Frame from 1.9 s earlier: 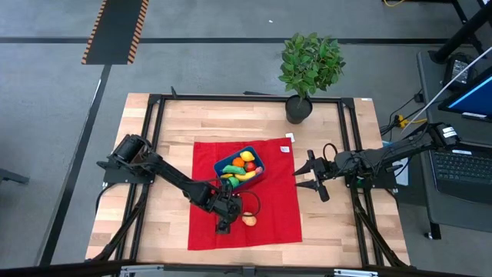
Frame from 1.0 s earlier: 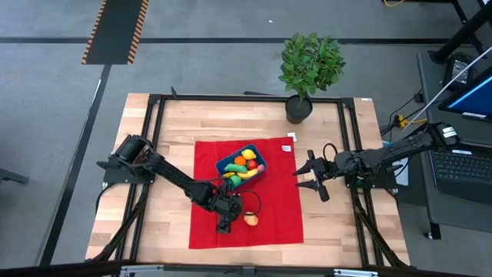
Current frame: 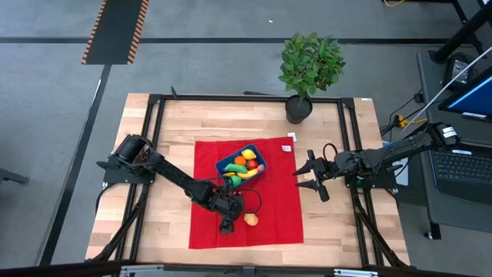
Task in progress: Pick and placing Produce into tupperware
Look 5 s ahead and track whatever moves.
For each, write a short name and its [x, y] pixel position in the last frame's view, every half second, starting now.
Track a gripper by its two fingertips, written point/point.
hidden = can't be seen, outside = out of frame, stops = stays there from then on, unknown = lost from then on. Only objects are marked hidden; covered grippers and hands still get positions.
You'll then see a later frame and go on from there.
robot's left gripper: [237, 209]/[237, 216] [238, 209]/[239, 217] [240, 207]/[240, 214] [239, 207]/[239, 213] [239, 207]/[240, 214] [239, 210]/[239, 213] [237, 212]/[237, 214] [237, 210]/[237, 216] [237, 209]/[237, 222] [242, 199]/[244, 211] [243, 196]/[247, 207]

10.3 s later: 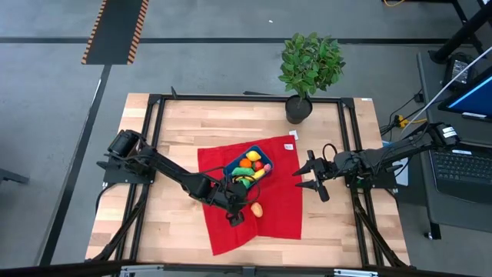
red cloth: [251, 192] [251, 193] [251, 193] [249, 194] [244, 197] stops
tan potato: [257, 209] [257, 211] [257, 213] [256, 216] [254, 220] stops
robot's left gripper: [244, 200]/[245, 204] [240, 203]/[242, 209] [223, 201]/[224, 208] [211, 203]/[212, 208] [204, 203]/[204, 205] [218, 195]/[218, 196] [226, 197]/[227, 199] [226, 195]/[228, 206] [230, 190]/[234, 201] [227, 194]/[234, 204] [231, 208]/[241, 216]

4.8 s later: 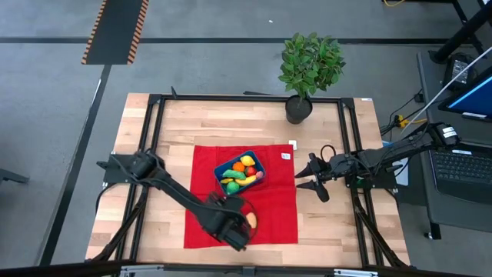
robot's left gripper: [229, 202]/[238, 211] [233, 207]/[243, 215] [234, 205]/[243, 213] [237, 207]/[247, 215] [237, 212]/[247, 221] [235, 213]/[244, 222] [232, 211]/[241, 219] [234, 210]/[243, 219] stops

